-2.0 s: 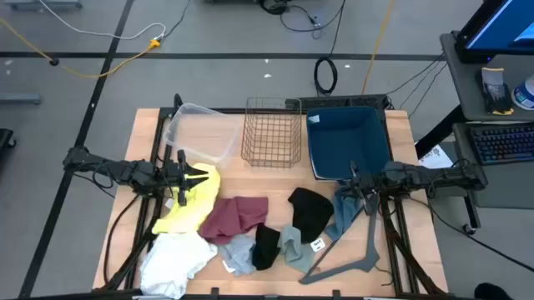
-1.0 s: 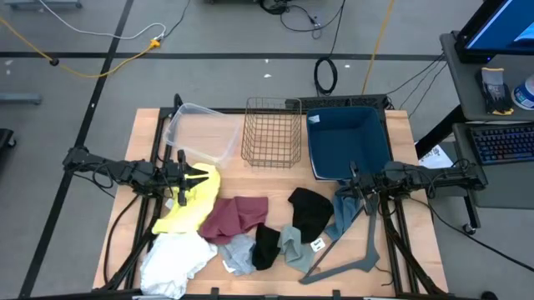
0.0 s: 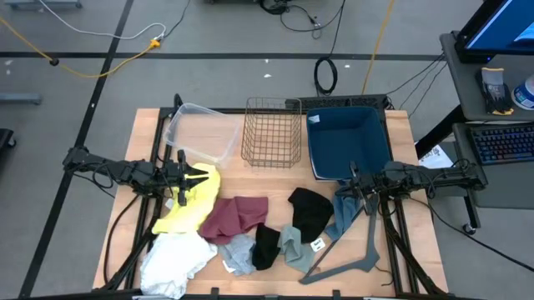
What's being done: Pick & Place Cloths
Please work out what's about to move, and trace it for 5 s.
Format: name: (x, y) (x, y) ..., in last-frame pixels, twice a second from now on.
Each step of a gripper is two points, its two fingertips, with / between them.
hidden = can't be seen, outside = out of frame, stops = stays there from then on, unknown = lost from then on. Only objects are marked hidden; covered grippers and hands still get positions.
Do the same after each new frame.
robot's right gripper: (335, 195)/(335, 195) (335, 195)/(335, 195) (335, 194)/(335, 194) (335, 194)/(335, 194) (335, 194)/(335, 194) (336, 192)/(336, 192) (337, 198)/(337, 197) (328, 204)/(328, 204) (317, 207)/(316, 207) (337, 207)/(336, 204) (356, 216)/(355, 207)

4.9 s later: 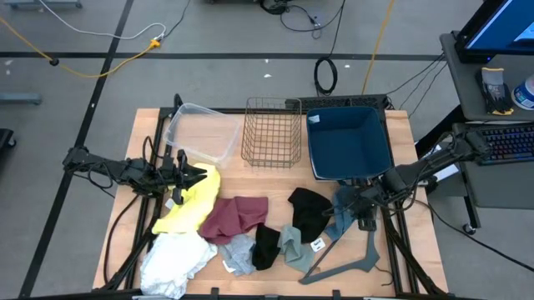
blue sock: (344, 211) (344, 211) (344, 211) (343, 211) (341, 213) (338, 215) (332, 217) (319, 216) (289, 196) (279, 191) (278, 192)
dark blue fabric bin: (350, 142) (350, 142) (350, 142) (352, 140) (351, 137) (347, 133) stops
robot's left gripper: (208, 173)/(208, 177) (208, 173)/(208, 178) (208, 173)/(208, 178) (208, 173)/(208, 178) (208, 173)/(208, 178) (208, 173)/(208, 178) (207, 172)/(206, 176) (210, 179)/(209, 183) (222, 176)/(219, 189) (251, 182)/(248, 201) (279, 188)/(275, 209)
robot's right gripper: (354, 217)/(353, 208) (354, 213)/(353, 205) (350, 211)/(348, 202) (350, 208)/(348, 200) (347, 214)/(345, 209) (345, 213)/(345, 213) (335, 211)/(335, 211) (315, 199)/(315, 199) (285, 194)/(285, 194) (278, 189)/(278, 189) (277, 189)/(277, 189)

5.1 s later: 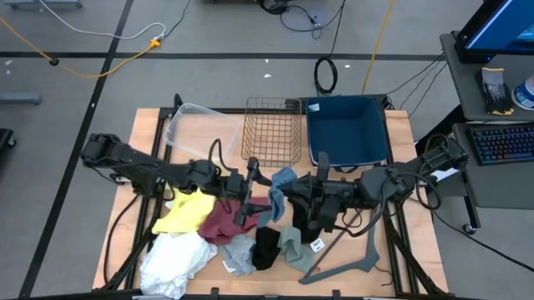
blue sock: (278, 193) (274, 197) (274, 188) (275, 185) (272, 183) (275, 181) (257, 157) (238, 133) (221, 116) (211, 122) (201, 129)
robot's left gripper: (282, 189)/(277, 210) (280, 197)/(271, 217) (281, 178)/(274, 198) (279, 180)/(270, 198) (274, 190)/(273, 192) (278, 181)/(278, 182) (270, 164)/(270, 165) (244, 124)/(244, 125) (223, 100)/(224, 101) (202, 102)/(203, 103) (200, 118)/(200, 118)
robot's right gripper: (277, 189)/(277, 189) (275, 185)/(275, 185) (273, 190)/(273, 190) (273, 185)/(273, 185) (273, 181)/(273, 179) (286, 182)/(287, 174) (295, 193)/(296, 182) (312, 202)/(312, 192) (323, 214)/(322, 204) stops

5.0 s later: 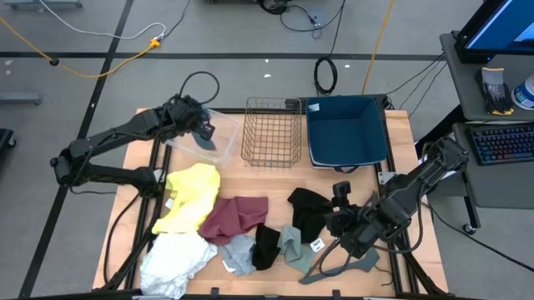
blue sock: (201, 129) (205, 139) (208, 142) stops
robot's left gripper: (200, 118)/(200, 118) (203, 129)/(204, 130) (206, 137)/(207, 137) (204, 136)/(210, 139) (205, 137)/(214, 143) (212, 135)/(218, 144) (233, 145)/(234, 158) (238, 167)/(235, 182) stops
robot's right gripper: (324, 214)/(323, 204) (324, 214)/(323, 204) (323, 214)/(323, 204) (323, 214)/(323, 204) (323, 214)/(323, 205) (322, 221)/(321, 211) (318, 227)/(316, 217) (304, 237)/(301, 228) (295, 241)/(293, 231) (290, 241)/(288, 231) (287, 238)/(286, 228)

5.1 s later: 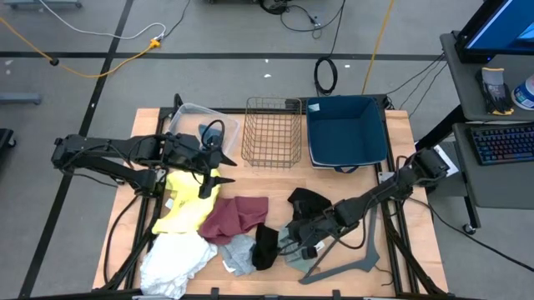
gray-green sock: (295, 249) (295, 248) (290, 242) (285, 227) (279, 212) (274, 202) (270, 202) (268, 194) (261, 175) (240, 146) (222, 120)
robot's left gripper: (237, 165)/(235, 180) (237, 165)/(235, 180) (238, 167)/(237, 181) (249, 178)/(246, 192) (261, 186)/(255, 201) (273, 191)/(265, 206) (276, 190)/(271, 202) (271, 189)/(271, 190) (263, 170)/(263, 170) (237, 135)/(237, 135) (219, 112)/(219, 112)
robot's right gripper: (287, 237)/(286, 227) (288, 231)/(288, 231) (280, 221)/(280, 221) (282, 205)/(282, 205) (282, 198)/(282, 198) (278, 190)/(278, 190) (273, 190)/(273, 190) (277, 200)/(277, 196) (294, 222)/(292, 210) (309, 233)/(307, 221) (317, 240)/(316, 230)

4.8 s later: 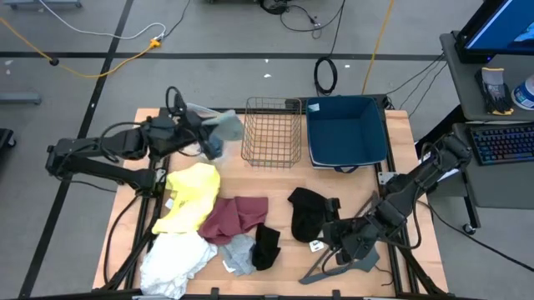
gray-green sock: (225, 126) (218, 112) (203, 105) (192, 111) (196, 119) (198, 125) (196, 131) (195, 134) stops
robot's left gripper: (223, 117)/(223, 117) (213, 103)/(213, 103) (195, 99)/(195, 99) (188, 106)/(188, 106) (191, 110)/(191, 110) (196, 121)/(196, 121) (196, 132)/(196, 132) (198, 139)/(198, 139) stops

